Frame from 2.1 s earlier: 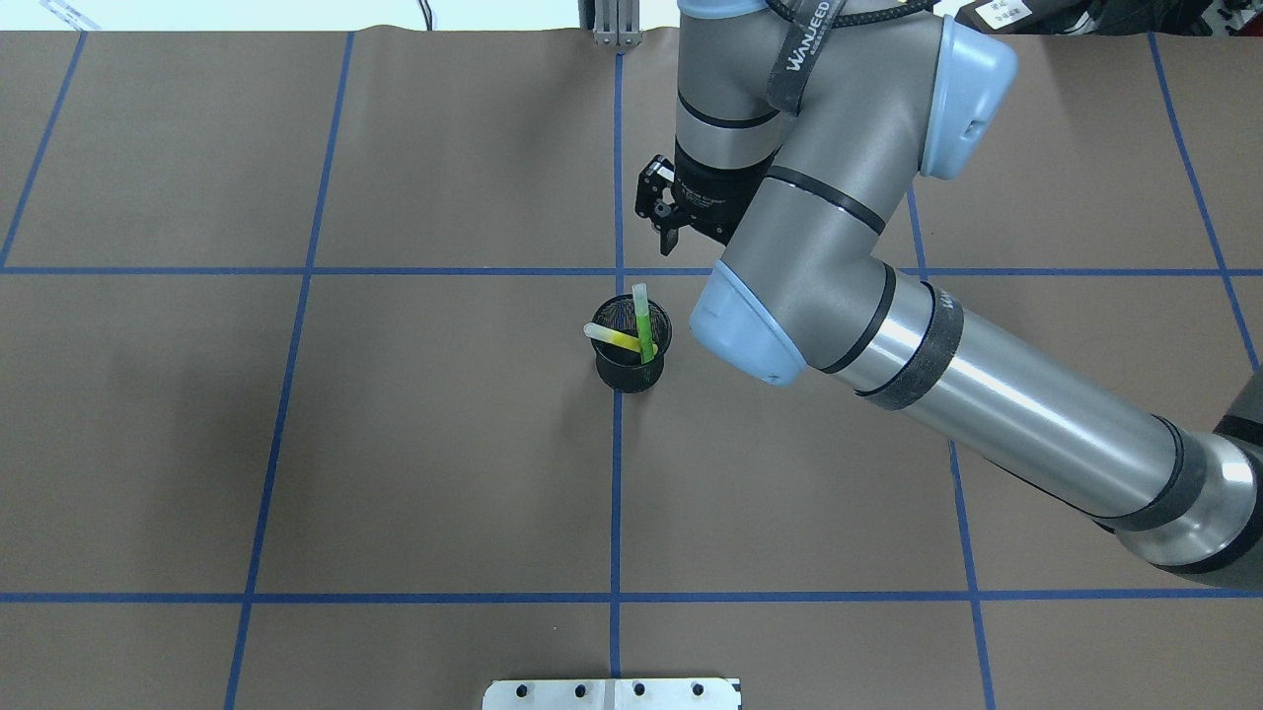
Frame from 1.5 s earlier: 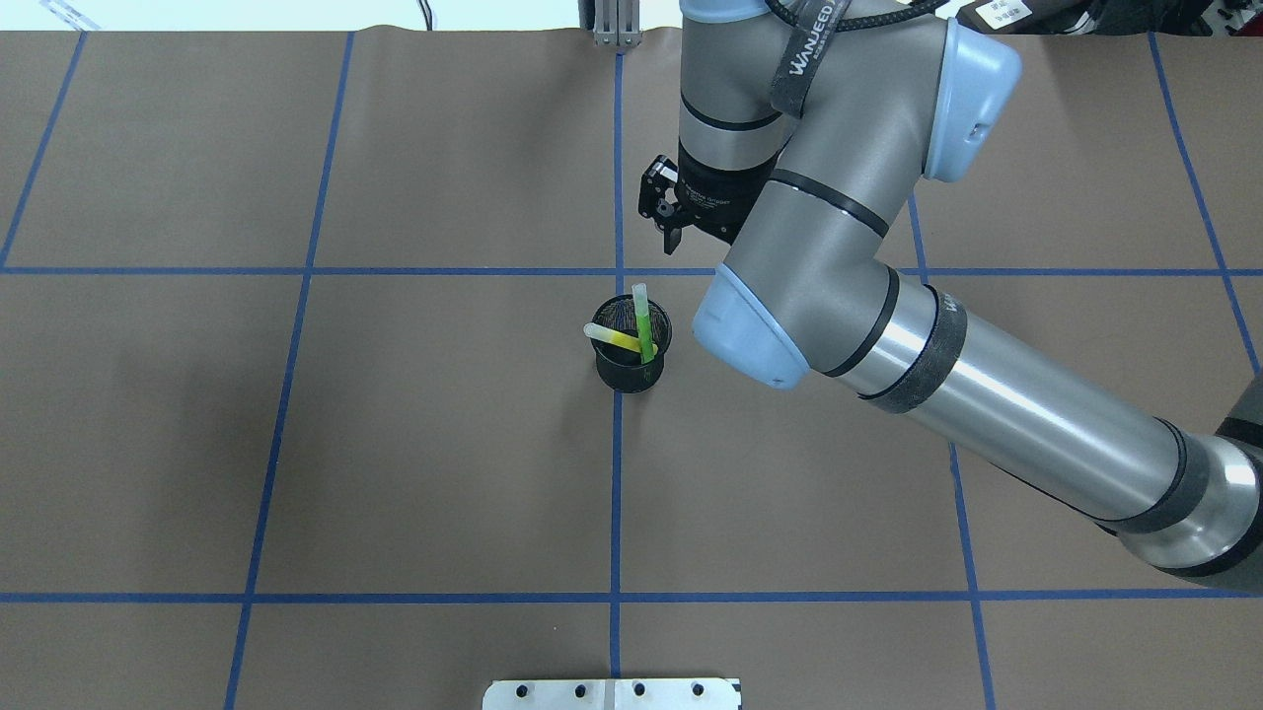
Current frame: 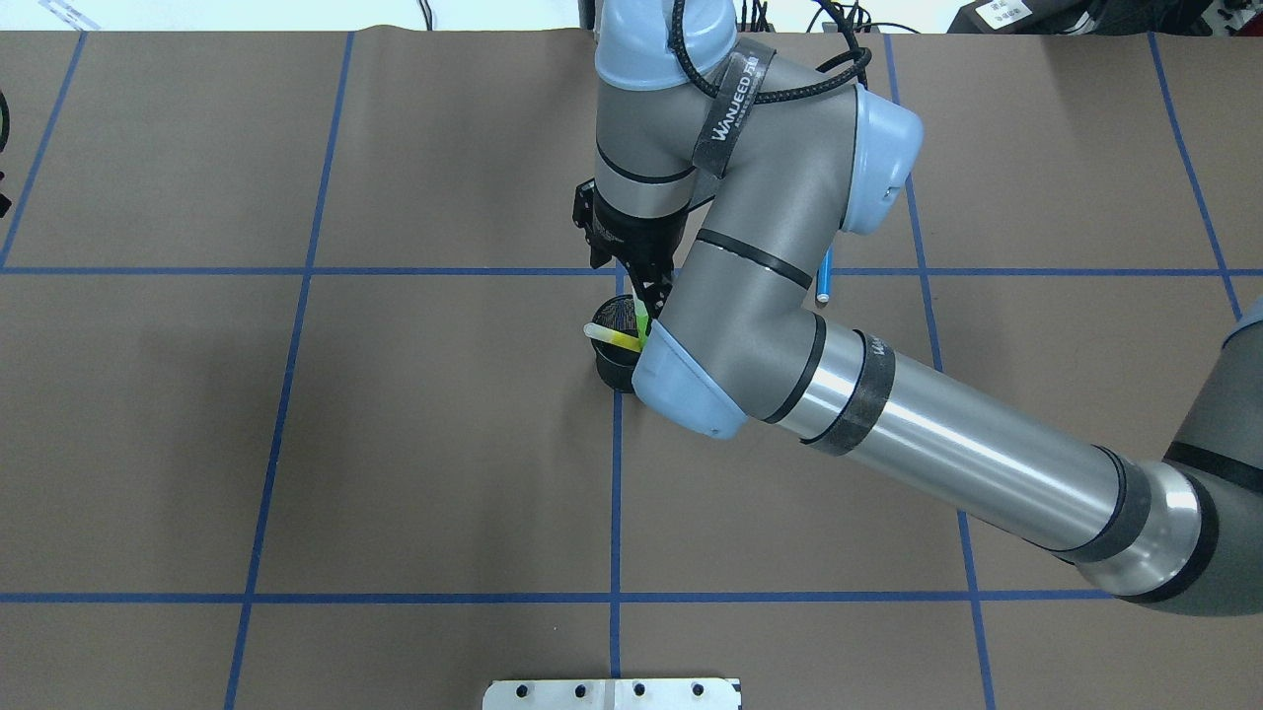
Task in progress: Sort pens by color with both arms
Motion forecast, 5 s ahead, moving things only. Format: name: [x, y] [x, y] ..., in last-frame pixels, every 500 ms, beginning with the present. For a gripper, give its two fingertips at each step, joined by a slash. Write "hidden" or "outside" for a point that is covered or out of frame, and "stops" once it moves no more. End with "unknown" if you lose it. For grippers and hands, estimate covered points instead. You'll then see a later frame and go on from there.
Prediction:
robot's right gripper: [603, 268]/[655, 330] [603, 233]/[646, 294] [581, 277]/[625, 332] [575, 308]/[611, 349] [586, 316]/[617, 351] [589, 319]/[618, 351] [587, 318]/[615, 348] [581, 319]/[608, 347] [577, 321]/[599, 345] [579, 335]/[593, 350] [577, 334]/[590, 347]

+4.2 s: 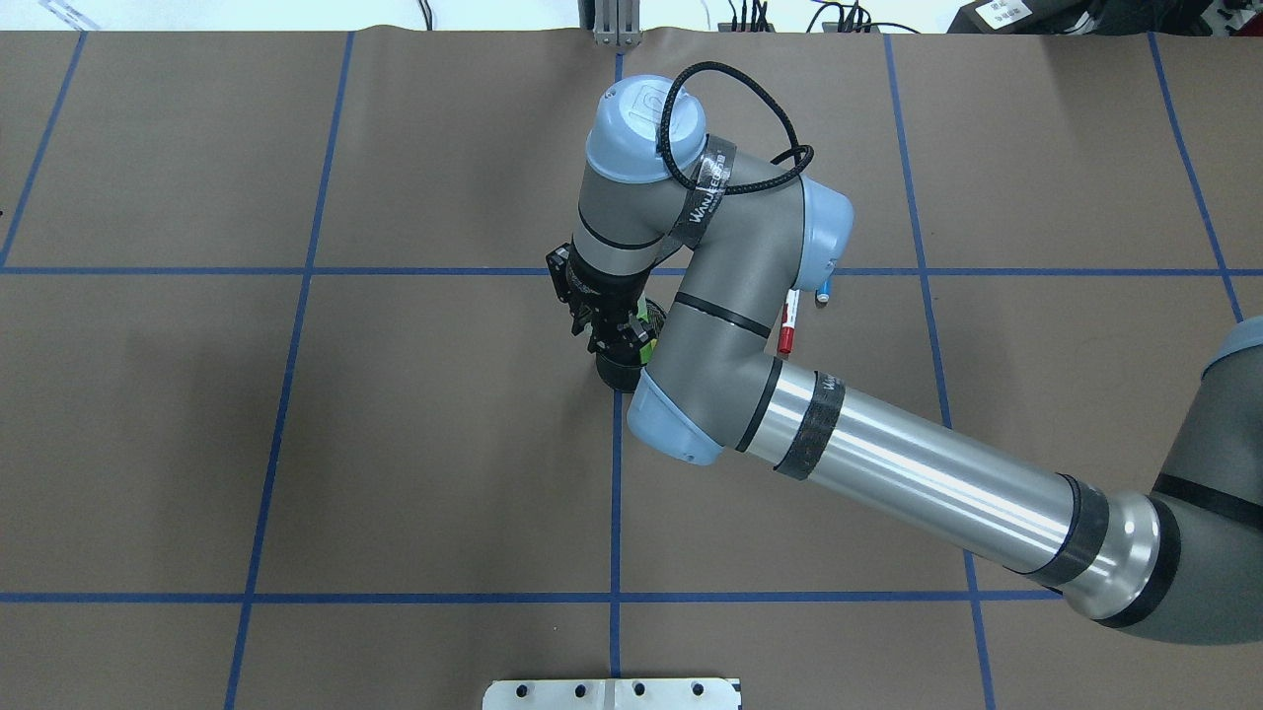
yellow highlighter: hidden hidden hidden hidden hidden hidden hidden hidden [758, 126] [760, 181] [776, 232]
robot's left gripper: outside outside outside outside outside outside outside outside/[6, 203] outside/[47, 173] [81, 179]/[163, 169] [221, 196]/[303, 176]
robot's right gripper: [579, 329]/[596, 347] [578, 336]/[593, 351] [580, 330]/[590, 341] [593, 330]/[603, 340] [598, 316]/[608, 327] [604, 306]/[615, 318] [618, 281]/[630, 295] [689, 204]/[704, 216] [750, 170]/[767, 174] [761, 221]/[774, 223] [770, 257]/[782, 260]

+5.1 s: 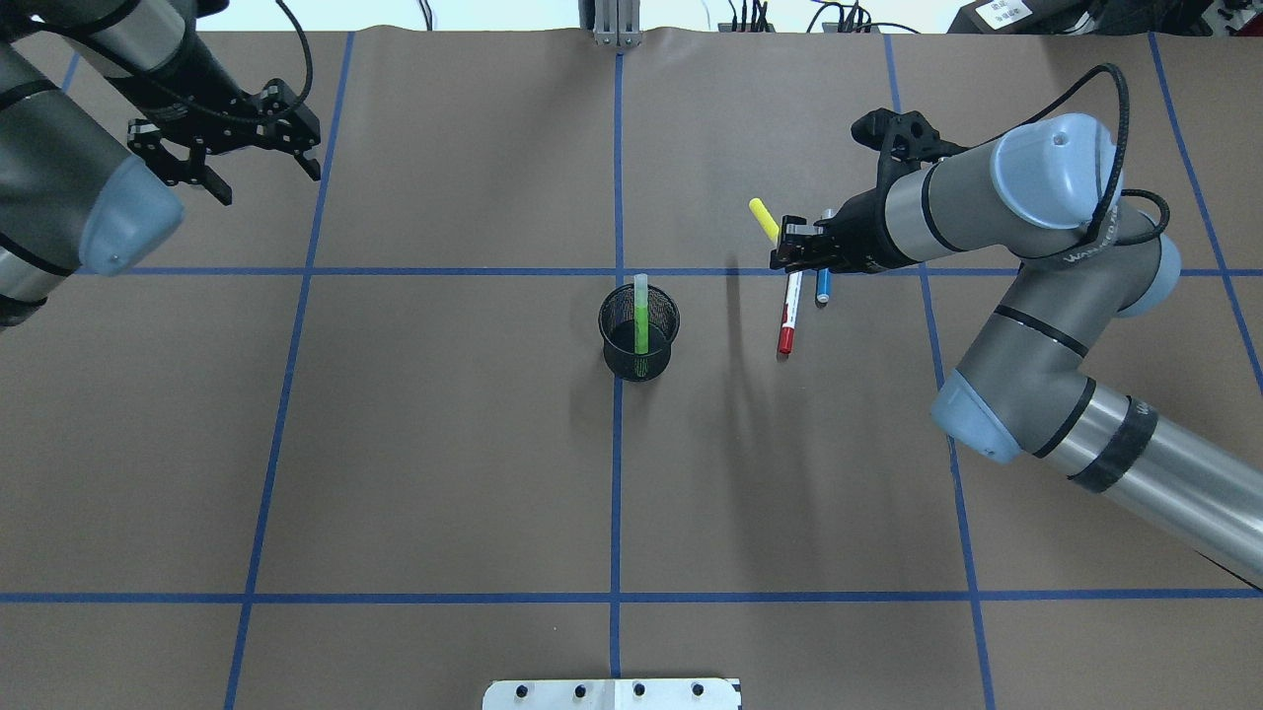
yellow highlighter: [778, 239] [752, 243] [726, 248] [713, 251] stops
robot's left gripper: [237, 199]/[318, 178] [353, 232]/[433, 204] [428, 244]/[507, 211] [506, 234]/[582, 197] [563, 244]/[634, 206] [598, 294]/[663, 260] [616, 304]/[658, 282] [625, 296]/[657, 279] [626, 297]/[657, 281] [631, 297]/[653, 286] [639, 293]/[652, 287]
robot's right gripper: [771, 259]/[783, 262] [745, 245]/[756, 248] [720, 252]/[731, 255] [708, 249]/[747, 263] [743, 217]/[802, 243] [829, 191]/[895, 221] [908, 183]/[987, 210] [947, 179]/[1035, 202] [978, 183]/[1070, 198] [997, 180]/[1089, 194] [1011, 168]/[1102, 185]

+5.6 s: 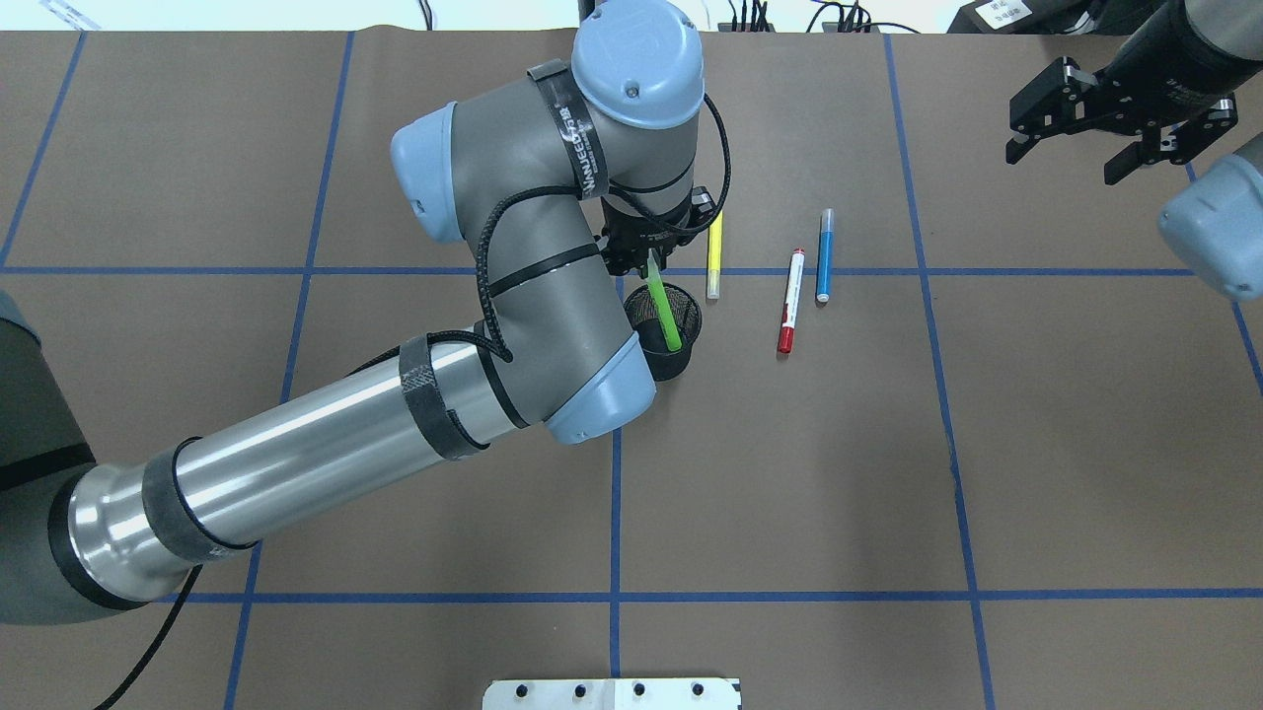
green highlighter: [661, 304] [658, 237] [666, 159] [685, 122] hidden hidden hidden hidden [697, 248] stops
robot's left gripper: [644, 270]/[657, 263] [634, 207]/[648, 200] [638, 117]/[652, 109] [661, 98]/[674, 90] [659, 129]/[671, 122] [644, 145]/[657, 138] [630, 147]/[678, 121] [620, 113]/[698, 83] [491, 88]/[570, 68] [277, 107]/[361, 95] [69, 116]/[159, 110]
robot's right gripper: [1011, 159]/[1102, 177] [1029, 164]/[1123, 182] [1049, 183]/[1145, 202] [1046, 181]/[1141, 202] [1047, 182]/[1142, 202] [1046, 181]/[1141, 201] [1045, 181]/[1141, 201] [1045, 181]/[1141, 201] [1044, 182]/[1140, 202] [1047, 183]/[1143, 205] [1050, 191]/[1149, 213]

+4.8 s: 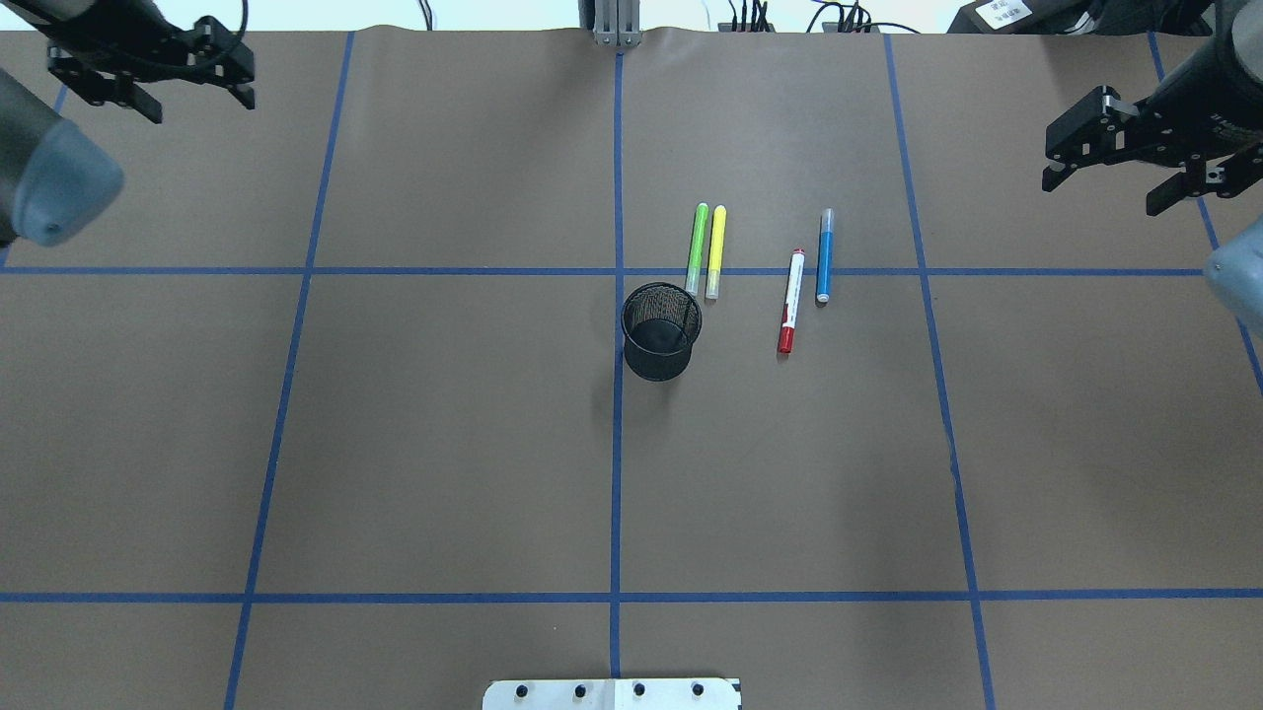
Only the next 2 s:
robot's left gripper: [160, 115]/[246, 104] outside/[66, 124] outside outside outside
robot's right gripper: [1047, 186]/[1144, 207] [1098, 200]/[1195, 212] outside outside outside

